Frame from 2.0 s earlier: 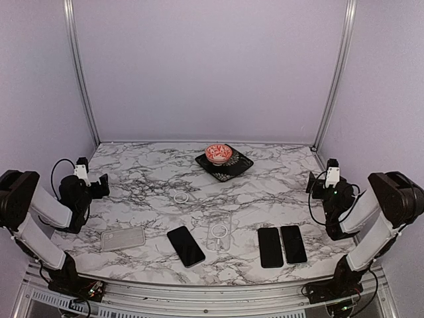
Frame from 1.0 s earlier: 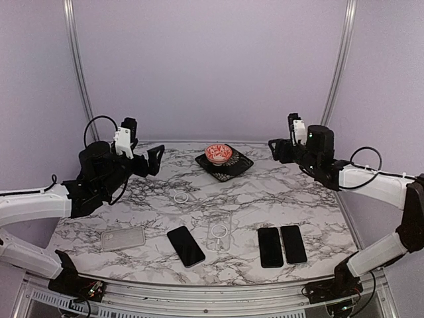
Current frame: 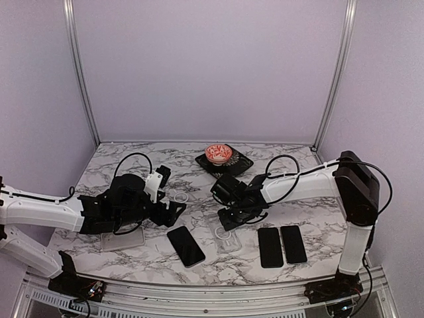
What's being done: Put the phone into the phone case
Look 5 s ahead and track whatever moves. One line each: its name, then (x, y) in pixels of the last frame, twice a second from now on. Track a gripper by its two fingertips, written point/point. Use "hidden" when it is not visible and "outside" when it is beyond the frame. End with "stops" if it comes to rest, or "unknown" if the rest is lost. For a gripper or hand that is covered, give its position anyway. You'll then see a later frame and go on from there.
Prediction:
black smartphone: (270, 247) (270, 247) (270, 247) (270, 247) (270, 247) (269, 247) (267, 244) (265, 233) (263, 222) (252, 205) (236, 218)
clear case with white ring: (223, 233) (231, 227) stops
robot's left gripper: (165, 195)/(185, 207) (162, 195)/(182, 206) (164, 196)/(184, 208) (165, 197)/(185, 211) (163, 198)/(183, 212) (163, 199)/(183, 213) (162, 199)/(182, 214) (165, 200)/(187, 212) (175, 209)/(197, 220) (173, 207)/(196, 218) (164, 200)/(188, 210)
robot's right gripper: (230, 221)/(230, 221) (229, 218)/(242, 212) (254, 239)/(280, 230) (261, 257)/(286, 253) (255, 254)/(281, 249) (257, 254)/(280, 250) (258, 250)/(277, 246) (257, 240)/(275, 234) (254, 227)/(272, 222) (238, 207)/(257, 202) (226, 226)/(244, 217)

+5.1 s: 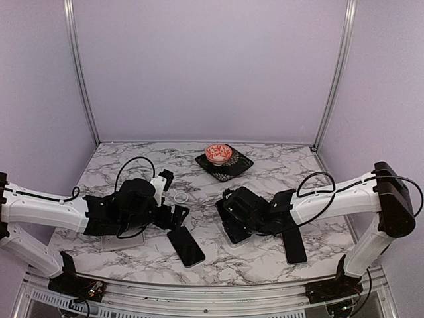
robot's right gripper: (226, 229)/(244, 220) (224, 235)/(241, 226) (223, 224)/(240, 217) (227, 232)/(244, 224) (223, 231)/(240, 224) (226, 232)/(243, 225) (225, 230)/(242, 222) (228, 230)/(245, 222) (229, 231)/(246, 225) (227, 236)/(251, 226) (226, 240)/(249, 229)

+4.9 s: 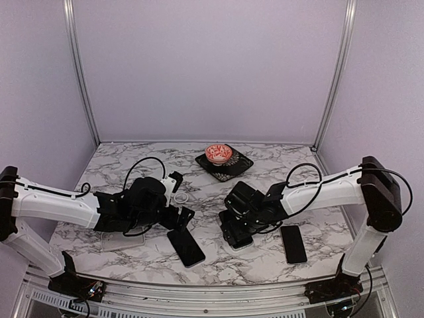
black smartphone: (236, 229) (235, 230) (232, 232) (236, 225) (233, 201) (229, 194) (227, 191) (221, 193) (221, 200) (223, 191) (224, 196)
clear case with white ring: (235, 229) (234, 230) (232, 232) (236, 226) (233, 201) (229, 194) (227, 191) (221, 192) (221, 199) (223, 190) (224, 195)
robot's left gripper: (169, 202)/(193, 214) (170, 202)/(194, 215) (172, 204)/(195, 216) (190, 197)/(212, 201) (208, 194)/(222, 190) (222, 184)/(223, 183) (226, 184)/(226, 184) (222, 186)/(222, 187) (223, 193)/(223, 194) (225, 178)/(225, 197) (227, 186)/(227, 188)
robot's right gripper: (225, 238)/(249, 227) (224, 240)/(243, 231) (224, 241)/(242, 231) (229, 238)/(247, 230) (221, 211)/(240, 203) (217, 206)/(235, 196) (218, 200)/(240, 183) (236, 215)/(235, 189) (228, 220)/(226, 210) (228, 204)/(228, 202) (231, 213)/(229, 196)

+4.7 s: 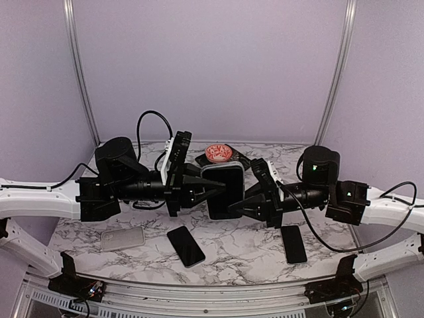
black smartphone: (223, 191) (225, 198) (225, 200) (225, 200) (234, 186) (255, 181) (268, 189) (269, 190) stops
clear case with white ring: (223, 191) (225, 198) (225, 200) (225, 200) (234, 185) (255, 181) (268, 189) (269, 190) stops
robot's left gripper: (226, 184)/(226, 188) (227, 192)/(227, 194) (227, 192)/(227, 194) (227, 194)/(227, 196) (222, 176)/(228, 195) (179, 159)/(206, 175) (170, 158)/(197, 173) (164, 160)/(191, 175) (158, 164)/(185, 178) (141, 179)/(167, 182) (139, 192)/(163, 194)
robot's right gripper: (229, 206)/(229, 204) (235, 209)/(235, 173) (237, 186)/(237, 185) (240, 209)/(239, 180) (235, 199)/(235, 197) (269, 182)/(270, 182) (273, 190)/(273, 191) (275, 189)/(278, 189) (278, 185)/(291, 183) (208, 180)/(222, 175) (192, 194)/(199, 191)

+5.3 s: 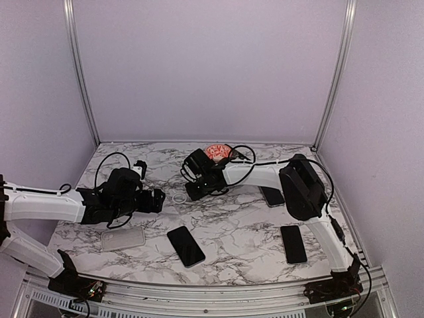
clear case with white ring: (180, 198) (179, 198) (179, 198) (195, 201) (242, 224) (233, 205) (221, 200) (208, 181) (197, 163) (204, 176) (208, 200)
robot's left gripper: (139, 193)/(164, 196) (140, 192)/(165, 195) (141, 195)/(166, 197) (141, 195)/(166, 197) (141, 194)/(166, 197) (165, 192)/(184, 197) (196, 180)/(203, 183) (209, 187)/(209, 187) (187, 162)/(188, 163) (177, 167)/(186, 185) (184, 172)/(190, 189)
robot's right gripper: (191, 195)/(197, 192) (188, 184)/(195, 181) (188, 196)/(192, 195) (206, 197)/(206, 197) (254, 226)/(254, 226) (246, 199)/(246, 199) (231, 190)/(231, 190) (225, 186)/(230, 178) (218, 178)/(229, 157) (222, 179)/(223, 177) (225, 202)/(225, 200)

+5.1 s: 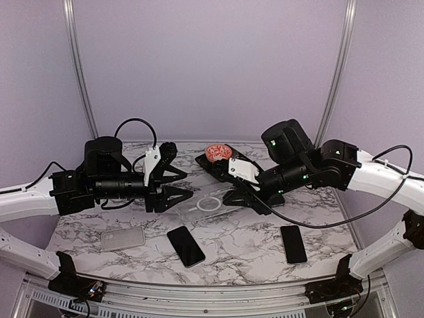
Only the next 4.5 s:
clear case with white ring: (209, 204) (210, 211) (208, 204) (201, 185) (199, 164) (224, 178) (237, 236) stops
robot's left gripper: (186, 176)/(192, 194) (194, 189)/(195, 216) (205, 196)/(207, 209) (194, 189)/(195, 190) (194, 171)/(195, 172) (147, 157)/(162, 162) (144, 165)/(162, 170) (140, 163)/(159, 168) (145, 167)/(165, 174) (146, 167)/(166, 175)
robot's right gripper: (224, 203)/(224, 201) (225, 208)/(225, 206) (223, 202)/(223, 200) (224, 192)/(235, 160) (203, 162)/(203, 161) (225, 167)/(226, 167) (241, 226)/(243, 226) (254, 203)/(277, 197) (281, 237)/(306, 234) (278, 242)/(301, 240)

